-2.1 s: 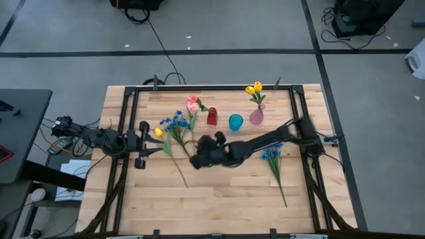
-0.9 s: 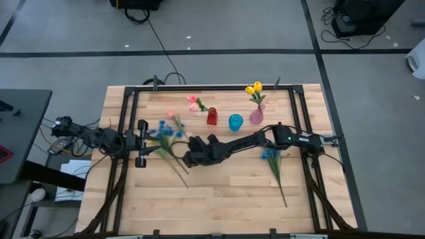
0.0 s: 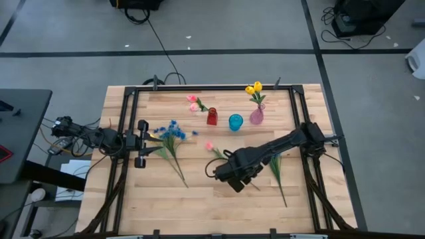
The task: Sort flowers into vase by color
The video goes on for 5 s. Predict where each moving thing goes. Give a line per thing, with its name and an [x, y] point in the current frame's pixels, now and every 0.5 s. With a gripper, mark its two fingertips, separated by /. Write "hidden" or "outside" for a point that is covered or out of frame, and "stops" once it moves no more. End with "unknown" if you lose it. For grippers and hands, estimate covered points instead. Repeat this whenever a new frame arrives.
pink tulip: [230, 165] [229, 165] [228, 166] [234, 161] [232, 138] [218, 106] [208, 86] [207, 86] [205, 89] [204, 93] [204, 94]
robot's right gripper: [250, 178]/[254, 173] [226, 173]/[231, 168] [228, 169]/[229, 167] [237, 167]/[237, 167] [233, 139]/[233, 139] [219, 108]/[219, 108] [206, 84]/[207, 83] [207, 89]/[207, 89] [207, 99]/[210, 97] [218, 128]/[222, 124] [262, 173]/[267, 170]

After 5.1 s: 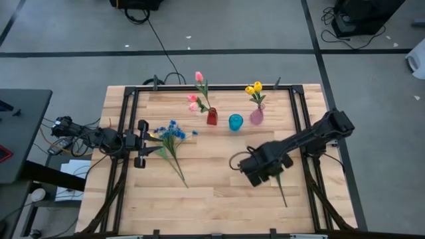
blue flower bunch: [274, 164] [274, 164] [264, 163] [254, 157] [246, 135] [238, 113] [231, 97] [228, 105] [230, 109] stops
robot's right gripper: [268, 180]/[274, 177] [273, 188]/[281, 184] [276, 185]/[281, 183] [258, 176]/[258, 176] [237, 133]/[238, 133] [232, 109]/[232, 109] [233, 111]/[233, 111] [235, 118]/[237, 117] [236, 130]/[241, 126] [233, 141]/[237, 137] [212, 156]/[216, 151]

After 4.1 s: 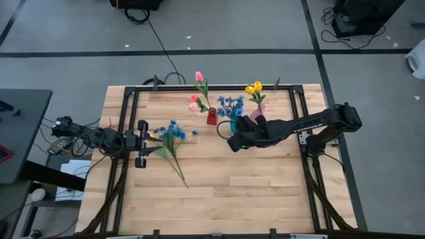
blue flower bunch: [173, 143] [173, 143] [173, 143] [173, 143] [173, 143] [173, 142] [175, 144] [187, 146] [208, 144] [219, 146] [221, 147]
yellow tulip: [166, 157] [166, 157] [166, 157] [165, 157] [165, 157] [165, 157] [165, 163] [165, 172] stops
robot's right gripper: [236, 131]/[241, 127] [229, 143]/[234, 139] [208, 159]/[211, 154] [192, 171]/[195, 165] [182, 174]/[184, 169] [178, 173]/[180, 167] [189, 170]/[190, 167] [213, 165]/[213, 165] [237, 161]/[237, 160] [245, 169]/[247, 166] [234, 165]/[238, 160]

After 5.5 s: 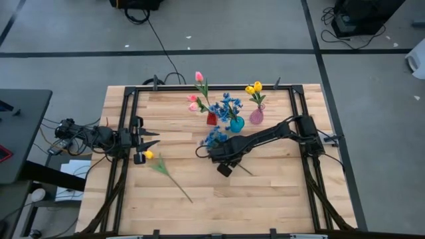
blue flower bunch: [221, 147] [235, 153] [236, 150] [251, 129] [256, 114] [256, 112] [256, 109] [256, 107] [254, 107] [249, 105] [247, 105]
robot's right gripper: [232, 163]/[233, 161] [244, 169]/[244, 169] [247, 169]/[248, 169] [244, 142]/[244, 142] [245, 126]/[246, 126] [236, 124]/[237, 124] [227, 128]/[227, 127] [243, 123]/[244, 122] [244, 119]/[244, 119] [238, 113]/[238, 113] [238, 115]/[239, 115]

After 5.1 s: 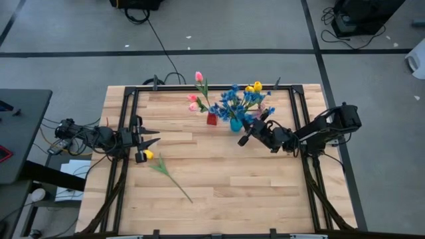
blue flower bunch: [247, 105] [240, 114] [232, 126] [222, 143] [224, 139] [234, 131] [239, 131] [244, 131] [244, 127] [241, 121] [245, 122]
blue flower bunch: [227, 110] [227, 109] [227, 109] [226, 108] [226, 108] [228, 108] [231, 108] [233, 109] [235, 110] [237, 112] [232, 111]
blue glass vase: [236, 123] [237, 123] [237, 122] [237, 121] [237, 121] [239, 123] [241, 124] [242, 126] [242, 128] [241, 131] [240, 131]
robot's right gripper: [238, 115]/[238, 115] [237, 118]/[237, 118] [230, 124]/[230, 124] [226, 132]/[226, 132] [229, 128]/[229, 128] [234, 127]/[234, 126] [237, 124]/[237, 124] [238, 127]/[241, 123] [235, 139]/[240, 133] [238, 125]/[243, 120] [243, 130]/[249, 124]

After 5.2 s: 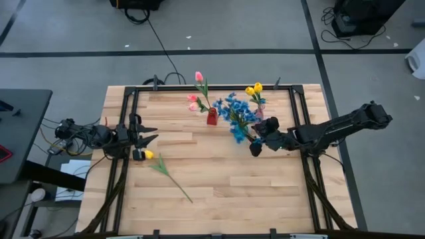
yellow tulip: [167, 173] [167, 173] [167, 173] [167, 173] [168, 174] [168, 175] [177, 172] [186, 164] [192, 162] [198, 161] [201, 160]
robot's left gripper: [157, 129]/[158, 134] [171, 145]/[170, 150] [171, 170]/[170, 175] [167, 170]/[166, 175] [170, 170]/[168, 174] [169, 172]/[167, 176] [176, 171]/[176, 172] [181, 162]/[181, 162] [189, 160]/[189, 160] [196, 161]/[196, 161] [198, 156]/[197, 162]
robot's right gripper: [244, 135]/[251, 127] [246, 148]/[251, 139] [240, 164]/[243, 155] [234, 169]/[238, 160] [229, 167]/[233, 158] [228, 169]/[231, 159] [218, 173]/[220, 164] [203, 173]/[206, 163] [200, 169]/[202, 161] [201, 167]/[202, 161] [205, 164]/[205, 163]

